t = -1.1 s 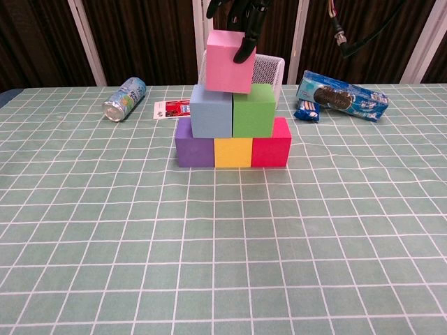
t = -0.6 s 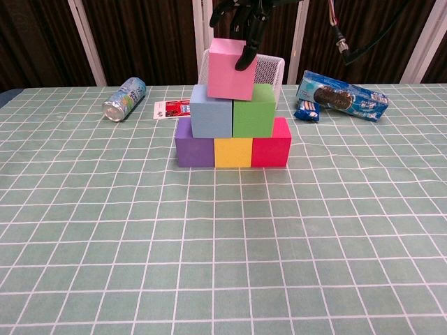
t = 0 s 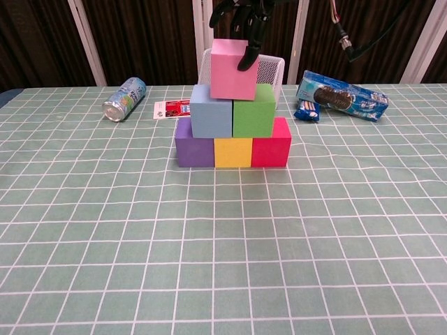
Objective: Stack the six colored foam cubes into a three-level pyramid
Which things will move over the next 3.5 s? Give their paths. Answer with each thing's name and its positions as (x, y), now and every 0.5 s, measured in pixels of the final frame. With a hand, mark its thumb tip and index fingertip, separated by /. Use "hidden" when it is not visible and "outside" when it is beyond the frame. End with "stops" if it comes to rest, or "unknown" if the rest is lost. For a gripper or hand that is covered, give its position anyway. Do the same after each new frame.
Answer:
black robot hand: (242, 68)/(237, 42) (244, 68)/(238, 41) (247, 70)/(240, 43) (247, 72)/(240, 45) (247, 74)/(240, 46) (252, 78)/(228, 43) (267, 66)/(233, 24) outside

